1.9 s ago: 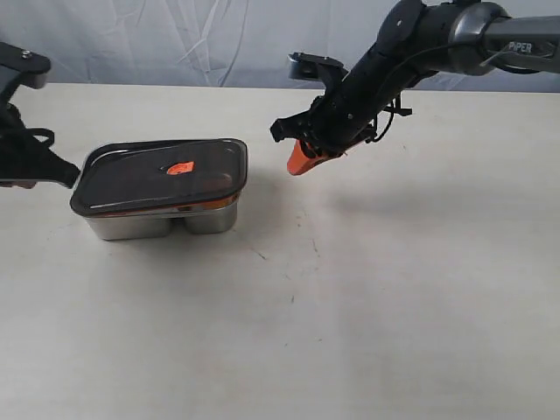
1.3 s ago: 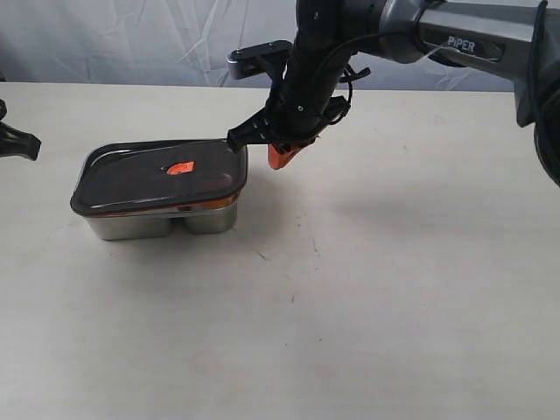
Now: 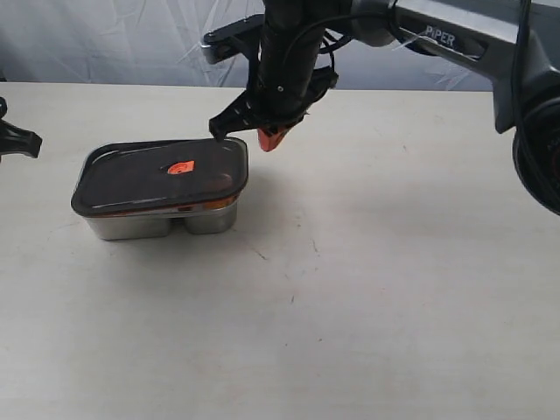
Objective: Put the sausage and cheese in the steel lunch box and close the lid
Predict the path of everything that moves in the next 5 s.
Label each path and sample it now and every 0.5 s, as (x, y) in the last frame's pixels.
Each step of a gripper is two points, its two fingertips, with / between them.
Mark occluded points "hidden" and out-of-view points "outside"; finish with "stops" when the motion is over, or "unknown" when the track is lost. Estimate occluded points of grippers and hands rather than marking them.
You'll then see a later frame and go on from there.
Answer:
robot's left gripper: outside (11, 167)/(12, 167) (72, 182)/(72, 182) (89, 186)/(89, 186) (163, 217)/(163, 217) (171, 226)/(171, 226) (165, 216)/(166, 216) (165, 218)/(166, 218) (141, 205)/(142, 205) (87, 182)/(87, 182) (87, 181)/(87, 181)
robot's right gripper: (269, 145)/(269, 145) (248, 163)/(248, 163) (240, 166)/(240, 166) (241, 177)/(241, 177) (239, 175)/(239, 175) (242, 176)/(242, 176) (255, 173)/(255, 173) (265, 166)/(265, 166) (261, 161)/(261, 161) (261, 172)/(261, 172) (254, 174)/(254, 174)

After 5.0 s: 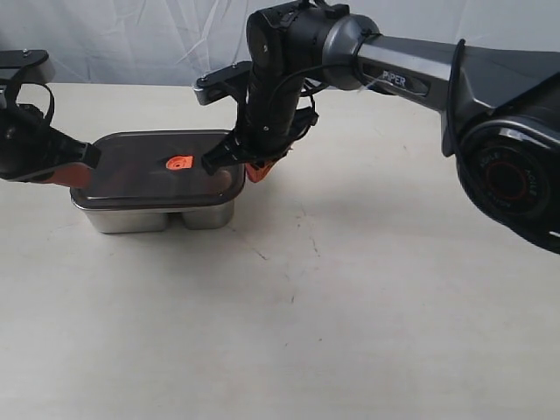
robot's left gripper: (87, 181)/(87, 181) (87, 181)/(87, 181) (86, 180)/(87, 180) (67, 160)/(67, 160) (83, 181)/(83, 181) (87, 185)/(88, 185) (88, 185)/(88, 185) (92, 184)/(92, 184) (86, 172)/(86, 172) (4, 49)/(5, 49) outside
robot's right gripper: (254, 174)/(254, 174) (247, 167)/(247, 167) (264, 166)/(264, 166) (231, 135)/(231, 135) (224, 159)/(224, 159) (223, 167)/(223, 167) (224, 173)/(224, 173) (225, 182)/(225, 182) (229, 168)/(229, 168) (264, 70)/(264, 70) (352, 125)/(352, 125)

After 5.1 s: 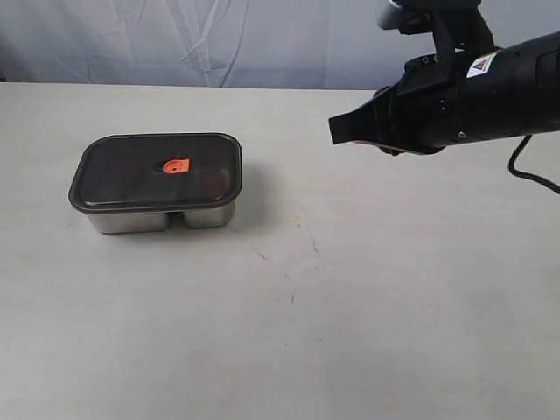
robot's right gripper: (353, 129)/(353, 129) outside outside outside outside outside stops

